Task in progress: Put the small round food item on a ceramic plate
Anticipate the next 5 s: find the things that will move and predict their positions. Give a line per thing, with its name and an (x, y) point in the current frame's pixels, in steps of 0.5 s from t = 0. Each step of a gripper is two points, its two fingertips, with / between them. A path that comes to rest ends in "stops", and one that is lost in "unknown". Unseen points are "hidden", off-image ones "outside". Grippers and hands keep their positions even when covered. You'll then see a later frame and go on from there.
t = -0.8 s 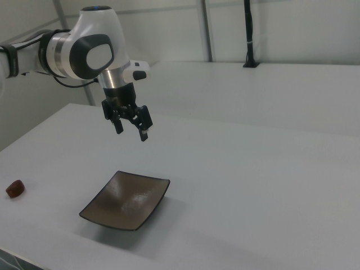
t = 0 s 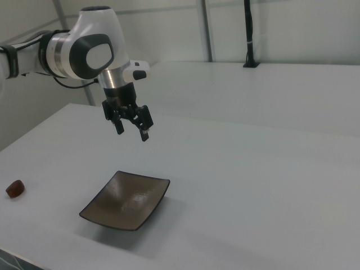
small round brown food item: (15, 189) (15, 189) (15, 189) (15, 189) (15, 189) (15, 189) (17, 186) (26, 176) (34, 166) (58, 161) (90, 164)
gripper: (145, 141)/(122, 135) (138, 141)/(115, 136) (114, 140)/(92, 137) (77, 141)/(54, 139) (42, 156)/(19, 153) (28, 175)/(5, 172) (27, 193)/(6, 192) (23, 187)/(18, 187) (34, 167)/(29, 167) (66, 162)/(61, 163) (98, 166)/(91, 166)

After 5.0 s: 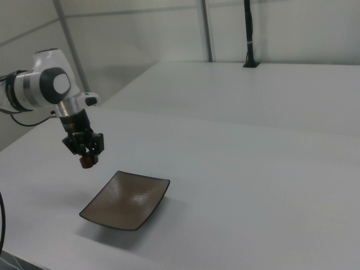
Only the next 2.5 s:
small round brown food item: (88, 160) (115, 203) (125, 209) (128, 206) stops
gripper: (96, 165)/(90, 165) (117, 171)/(104, 171) (121, 165)/(99, 165) (133, 150)/(112, 146) (151, 140)/(130, 133) (153, 141)/(132, 133)

